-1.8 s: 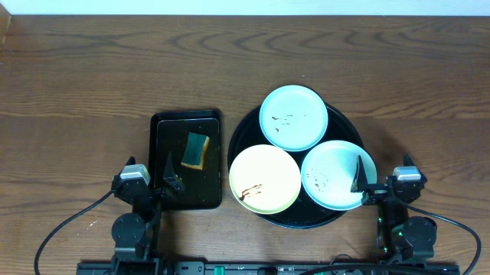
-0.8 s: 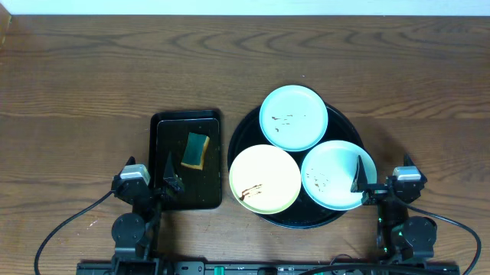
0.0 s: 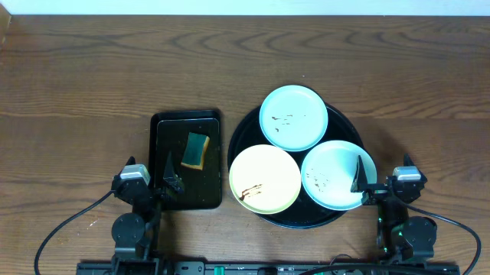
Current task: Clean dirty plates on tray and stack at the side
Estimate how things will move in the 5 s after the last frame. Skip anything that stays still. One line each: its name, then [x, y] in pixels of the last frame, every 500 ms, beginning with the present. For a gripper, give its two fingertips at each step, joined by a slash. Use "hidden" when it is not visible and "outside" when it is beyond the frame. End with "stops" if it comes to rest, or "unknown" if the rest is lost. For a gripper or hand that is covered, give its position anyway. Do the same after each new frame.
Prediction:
robot's left gripper: [134, 159]/[170, 155] [134, 159]/[170, 155] [134, 159]/[170, 155] [135, 158]/[171, 155] [138, 147]/[175, 144] [161, 147]/[195, 146] [169, 149]/[201, 150] [177, 140]/[205, 144] [180, 142]/[207, 148] [193, 142]/[195, 143] [176, 146]/[204, 150]

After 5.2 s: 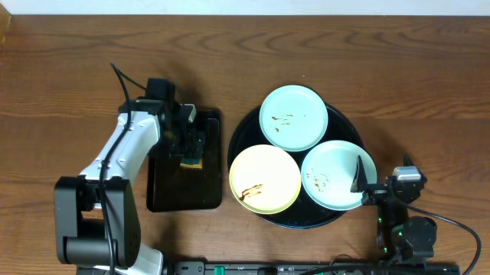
robot's left gripper: [175, 149]/[202, 153] [176, 159]/[202, 161] [184, 163]/[201, 163] [185, 161]/[202, 161] [178, 150]/[208, 151] [182, 150]/[205, 151] [192, 147]/[193, 147] [192, 147]/[193, 147] [191, 148]/[193, 148] [182, 141]/[184, 141] [180, 151]/[181, 151]

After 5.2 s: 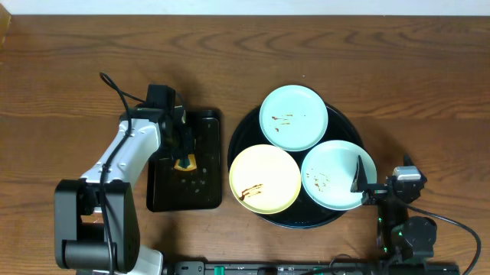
green and yellow sponge: [185, 155] [184, 149] [187, 144] [211, 142] [243, 143] [256, 147] [264, 149] [264, 150] [265, 151] [275, 151] [307, 150]
light blue plate with specks: [338, 175] [338, 175] [338, 175] [338, 175] [338, 175] [338, 175] [338, 175] [337, 175] [333, 171] [329, 165] [330, 167]
light blue plate with streaks: [293, 118] [293, 118] [293, 118] [293, 118] [293, 118] [293, 118] [293, 118] [293, 118] [289, 114] [282, 108] [282, 108]
yellow plate: [265, 179] [265, 179] [265, 179] [265, 179] [265, 179] [265, 179] [265, 179] [264, 179] [261, 176] [257, 171] [257, 171]
robot's left gripper: [184, 152]/[185, 152] [181, 146]/[183, 146] [182, 145]/[184, 145] [207, 142]/[208, 142] [240, 141]/[241, 141] [253, 144]/[254, 145] [260, 147]/[261, 148] [260, 148]/[261, 149] [259, 150]/[260, 150] [266, 151]/[267, 152] [305, 145]/[306, 146]
robot's right gripper: [358, 157]/[401, 155] [349, 159]/[390, 150] [347, 174]/[386, 169] [333, 173]/[367, 179] [339, 166]/[372, 176] [344, 164]/[375, 175] [358, 166]/[386, 180] [352, 161]/[378, 175] [360, 174]/[360, 174] stops

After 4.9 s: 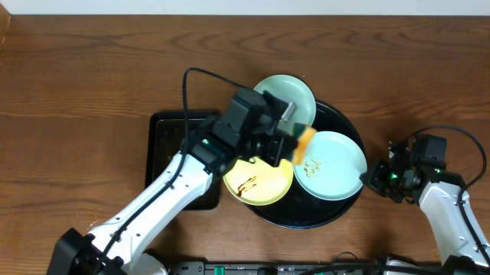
green and yellow sponge: [302, 144] [322, 162] [334, 165] [348, 180] [334, 177] [318, 169] [316, 168] [325, 173] [335, 178] [326, 172] [312, 162]
robot's left gripper: [296, 143]/[297, 143] [315, 167]/[316, 168] [337, 162]/[338, 162] [341, 181]/[343, 181] [329, 176]/[330, 176] [310, 168]/[311, 168] [304, 164]/[305, 164] [325, 172]/[326, 172] [344, 180]/[345, 181] [312, 164]/[313, 165] [306, 159]/[307, 159]
robot's right gripper: [361, 177]/[361, 177] [362, 184]/[362, 184] [364, 187]/[364, 187] stops

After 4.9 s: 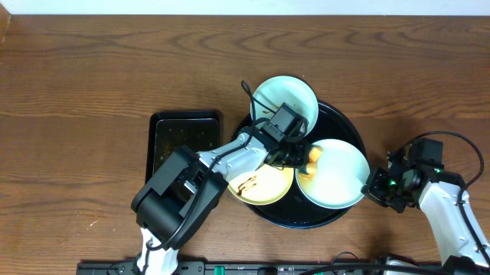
green and yellow sponge: [310, 162] [315, 157] [286, 141] [202, 131] [190, 131] [186, 130] [196, 128] [201, 127] [204, 126] stops
light blue plate with specks: [332, 173] [333, 174] [335, 174] [341, 167] [341, 164] [357, 155] [360, 162] [359, 155] [355, 137] [352, 126] [375, 122]
robot's left gripper: [305, 159]/[306, 159] [319, 158]/[321, 159] [288, 136]/[289, 136] [188, 127]/[189, 127] [180, 127]/[182, 126] [181, 127]/[183, 126] [193, 127]/[194, 127] [199, 126]/[200, 126] stops
robot's right gripper: [363, 191]/[363, 191] [364, 192]/[364, 192] [365, 192]/[365, 192] [374, 172]/[374, 172] [367, 162]/[367, 162] [394, 157]/[394, 157] [405, 152]/[405, 152] [376, 142]/[376, 142] [377, 130]/[377, 130] [377, 109]/[377, 109] [382, 115]/[382, 115]

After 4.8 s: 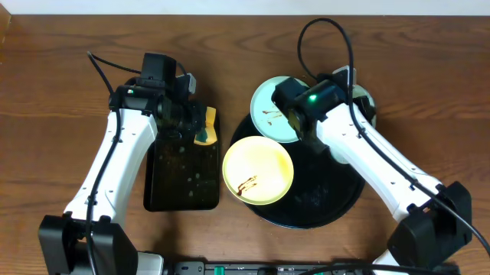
green and yellow sponge: [205, 126] [205, 126] [205, 127] [204, 128] [199, 130] [180, 137] [170, 143] [164, 147] stops
light blue plate with specks: [351, 125] [402, 118] [450, 120] [444, 119] stops
yellow plate: [258, 170] [258, 170] [258, 170] [258, 170] [258, 170] [258, 170] [258, 170] [258, 170] [256, 170] [253, 169] [247, 169]
robot's left gripper: [201, 125]/[203, 124] [201, 125]/[203, 125] [201, 126]/[202, 126] [201, 127]/[202, 127] [201, 127]/[202, 127] [175, 135]/[176, 134] [165, 144]/[166, 144] stops
robot's right gripper: [371, 112]/[371, 112] [423, 113]/[423, 113] outside [477, 141]/[477, 141] [459, 137]/[473, 150] [445, 84]/[469, 100] [328, 131]/[351, 140] [286, 166]/[305, 174] [278, 175]/[287, 179] [275, 179]/[284, 183] [275, 182]/[275, 182]

